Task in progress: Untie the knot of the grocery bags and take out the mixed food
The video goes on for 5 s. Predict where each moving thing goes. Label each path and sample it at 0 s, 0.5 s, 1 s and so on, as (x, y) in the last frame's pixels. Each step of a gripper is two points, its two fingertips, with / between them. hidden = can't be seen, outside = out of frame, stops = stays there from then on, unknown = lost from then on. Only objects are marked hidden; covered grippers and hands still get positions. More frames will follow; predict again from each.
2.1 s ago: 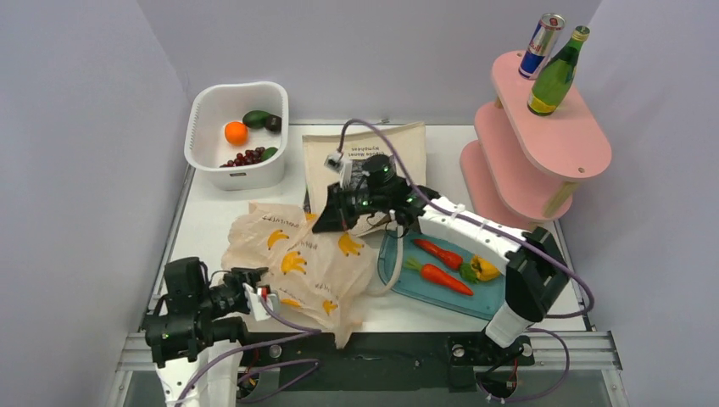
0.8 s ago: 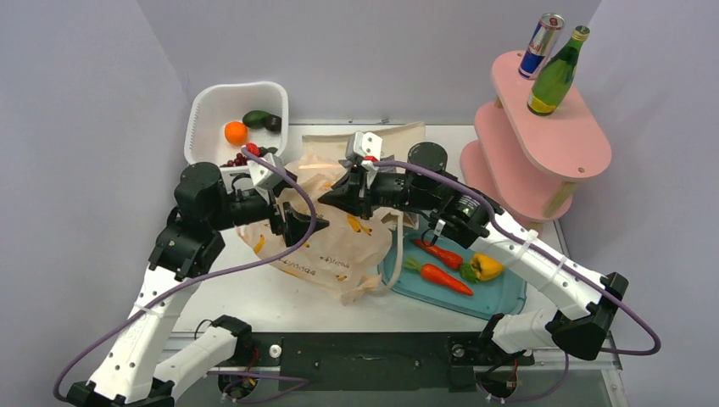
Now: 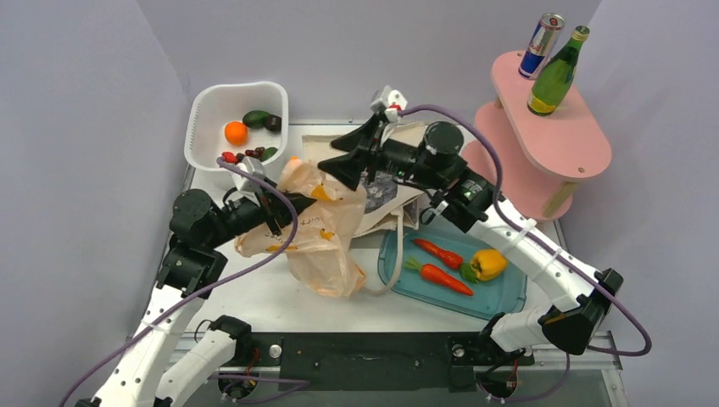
banana-print plastic grocery bag: (311, 227) (263, 211) (250, 209) (221, 204) (217, 200) (217, 199) (213, 196) (241, 196) (272, 190) (295, 181) (319, 195)
beige canvas tote bag: (365, 181) (365, 181) (365, 182) (363, 182) (363, 182) (363, 182) (363, 180) (358, 168) (353, 168) (351, 174) (349, 190)
robot's left gripper: (315, 194)/(316, 196) (252, 177)/(253, 176) (234, 177)/(236, 176) (199, 175)/(200, 174) (195, 171)/(196, 170) (195, 170)/(196, 168) (192, 169)/(192, 167) (214, 159)/(215, 159) (310, 190)/(312, 193) (333, 174)/(334, 176) (350, 178)/(350, 180)
robot's right gripper: (319, 163)/(330, 143) (372, 246)/(370, 212) (377, 311)/(360, 285) (370, 296)/(369, 294) (347, 279)/(340, 259) (381, 304)/(369, 281) (349, 275)/(348, 272) (326, 157)/(329, 154) (306, 114)/(308, 112) (302, 102)/(304, 101) (278, 118)/(279, 116)

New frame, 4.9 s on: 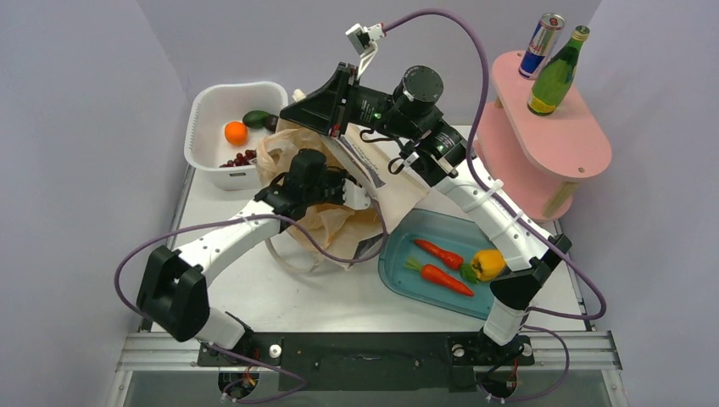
banana-print plastic grocery bag: (318, 193) (328, 205) (323, 206) (323, 203) (331, 196) (332, 188) (334, 181) (334, 180) (341, 159) (340, 131) (346, 115)
beige canvas tote bag: (351, 189) (338, 197) (337, 203) (335, 202) (337, 192) (339, 189) (342, 182) (343, 180) (340, 157) (354, 153) (358, 138)
robot's left gripper: (347, 178)/(347, 180) (356, 187)/(353, 205) (355, 170)/(356, 193) (327, 196)/(328, 212) (345, 189)/(346, 203) (314, 154)/(324, 178) (274, 205)/(290, 220) (269, 213)/(287, 217) (290, 178)/(293, 179) (288, 104)/(291, 105) (302, 98)/(304, 100)
robot's right gripper: (279, 114)/(281, 112) (293, 101)/(293, 99) (307, 93)/(307, 91) (304, 91)/(304, 90) (296, 96)/(296, 95) (304, 85)/(304, 84) (306, 74)/(307, 73) (306, 74)/(307, 74) (321, 63)/(322, 62) (365, 33)/(367, 33) (369, 30)/(372, 30)

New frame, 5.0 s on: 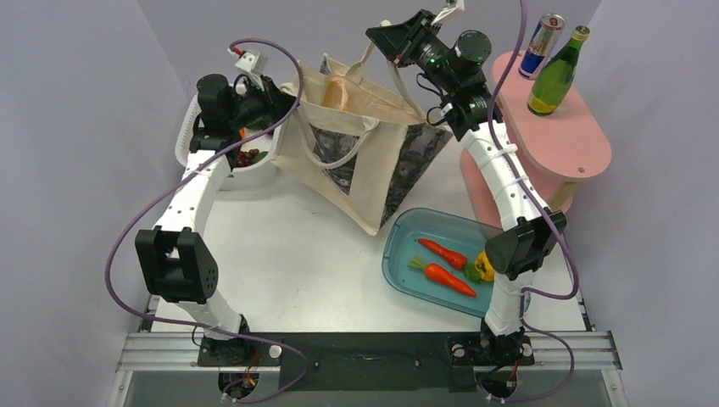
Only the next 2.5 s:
banana-print plastic grocery bag: (346, 116) (339, 110) (319, 110) (326, 114) stops
beige canvas tote bag: (359, 139) (340, 118) (319, 122) (325, 128) stops
robot's left gripper: (300, 98)/(302, 99) (273, 77)/(275, 78) (265, 96)/(269, 96) (253, 91)/(266, 90) (209, 98)/(226, 95) (211, 129)/(231, 126)
robot's right gripper: (368, 31)/(371, 31) (376, 23)/(378, 23) (370, 64)/(379, 63) (382, 69)/(402, 68) (417, 40)/(446, 38) (417, 103)/(444, 93)

